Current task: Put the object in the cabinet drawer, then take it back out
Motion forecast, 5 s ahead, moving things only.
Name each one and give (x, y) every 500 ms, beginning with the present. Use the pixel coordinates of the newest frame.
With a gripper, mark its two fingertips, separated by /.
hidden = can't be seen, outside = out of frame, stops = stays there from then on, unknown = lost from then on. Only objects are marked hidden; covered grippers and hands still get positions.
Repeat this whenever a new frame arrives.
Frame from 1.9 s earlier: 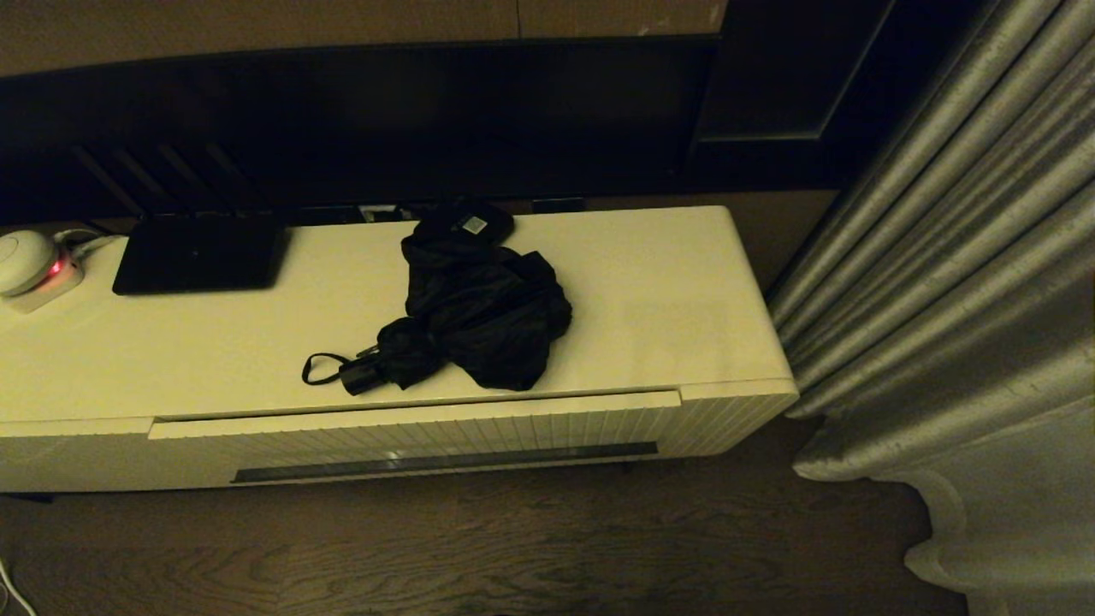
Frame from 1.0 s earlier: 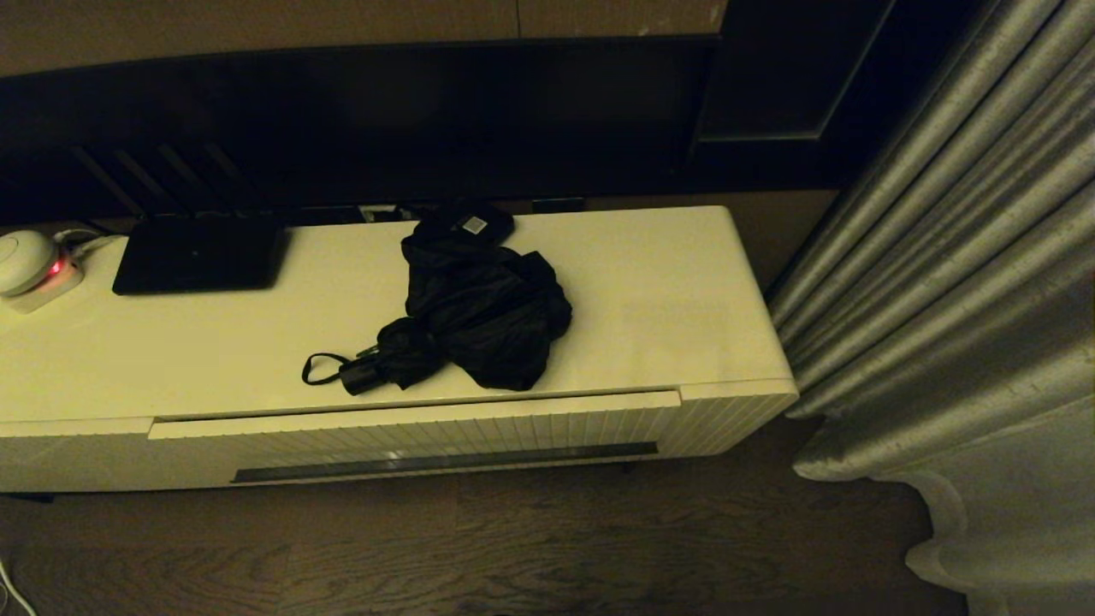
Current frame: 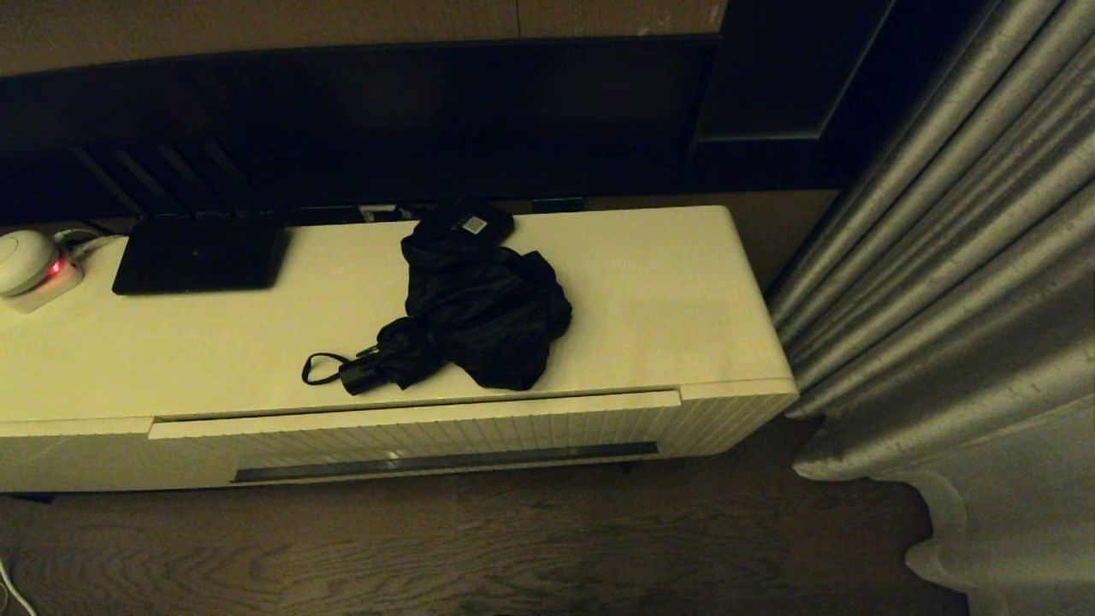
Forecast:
robot's left gripper: outside (53, 549)/(56, 550) (276, 521)/(277, 523) (421, 502)/(421, 504) (424, 541)/(424, 543) (437, 532)/(437, 534) (449, 537)/(449, 539) (457, 525)/(462, 561) (462, 503)/(469, 573) (467, 478)/(467, 557) (467, 474)/(464, 555)

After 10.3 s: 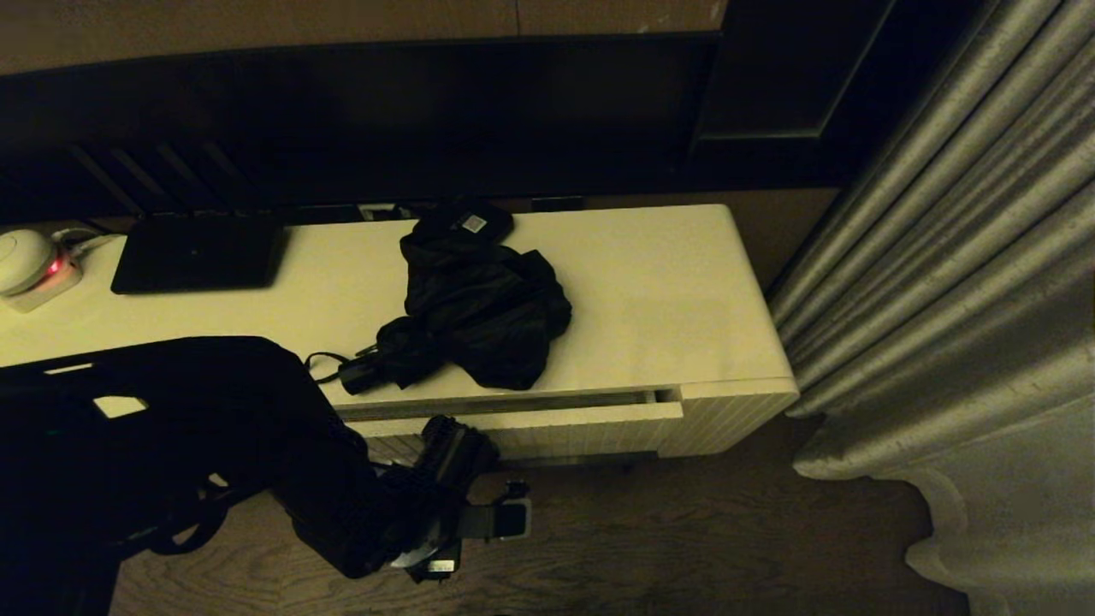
white cabinet drawer: (435, 378) (434, 386) (433, 394) (433, 397) stops
robot's left gripper: (475, 473)/(471, 553) (471, 487)/(464, 570) (468, 507)/(459, 599) (455, 496)/(453, 580) (407, 503)/(408, 508) (364, 448)/(366, 449) (383, 449)/(385, 449) (408, 457)/(410, 456) (422, 443)/(423, 443) (428, 432)/(430, 432) (431, 433)/(433, 433)

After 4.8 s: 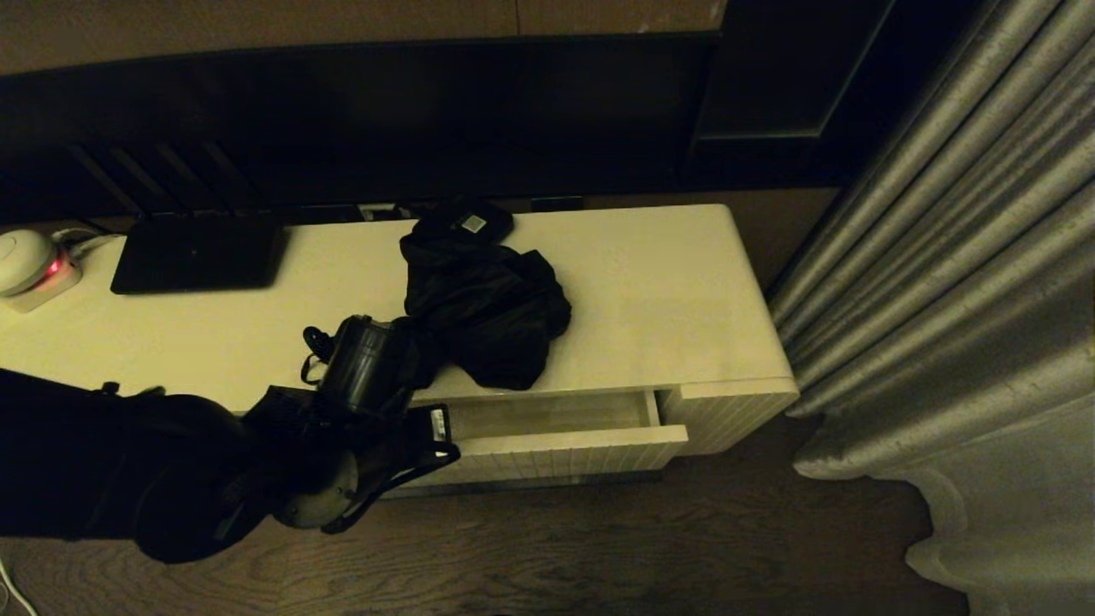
white cabinet drawer: (433, 397) (431, 416) (429, 445) (427, 467) (426, 485) (424, 502) stops
robot's left gripper: (430, 426)/(431, 426) (436, 451)/(437, 451) (444, 497)/(446, 496) (439, 539)/(441, 539) (436, 577)/(437, 577) (438, 567)/(439, 567) (439, 466)/(440, 466) (395, 354)/(396, 354) (344, 401)/(359, 411) (335, 339)/(365, 405) (371, 307)/(388, 392)

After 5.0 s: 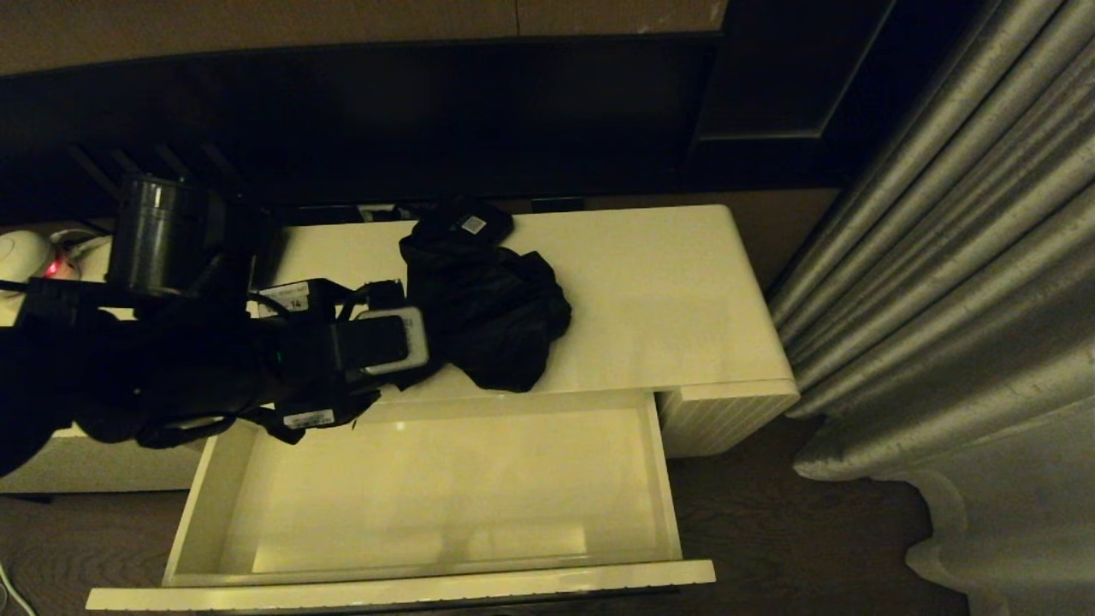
black folding umbrella: (467, 318) (467, 318) (476, 317) (477, 313) (477, 310) (466, 280) (441, 322) (424, 423) (412, 485) (433, 494) (459, 496)
robot's left gripper: (371, 307)/(388, 392) (399, 297)/(419, 376) (404, 283)/(430, 357) (415, 300)/(429, 343) (416, 305)/(425, 332) (397, 282)/(407, 310) (370, 312)/(376, 346) (350, 401)/(349, 424) (352, 463)/(349, 478) (392, 475)/(390, 489) (431, 484)/(430, 496)

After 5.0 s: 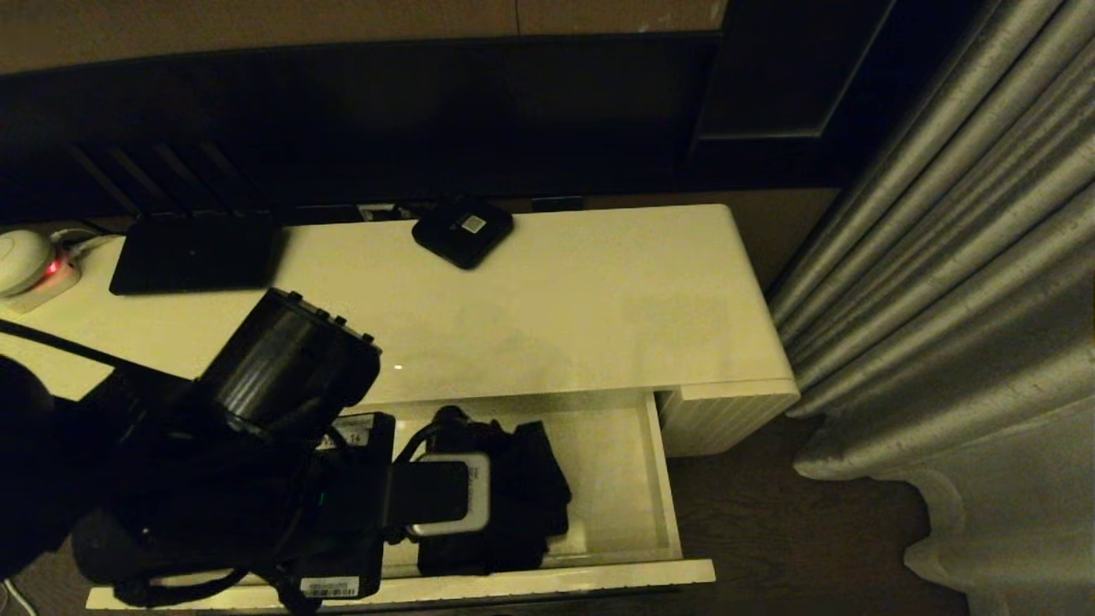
robot's left gripper: (431, 484)/(430, 496) (383, 521)/(383, 531) (375, 517)/(375, 525) (376, 459)/(386, 514) (345, 412)/(370, 494) (265, 486)/(289, 559) outside outside outside outside outside

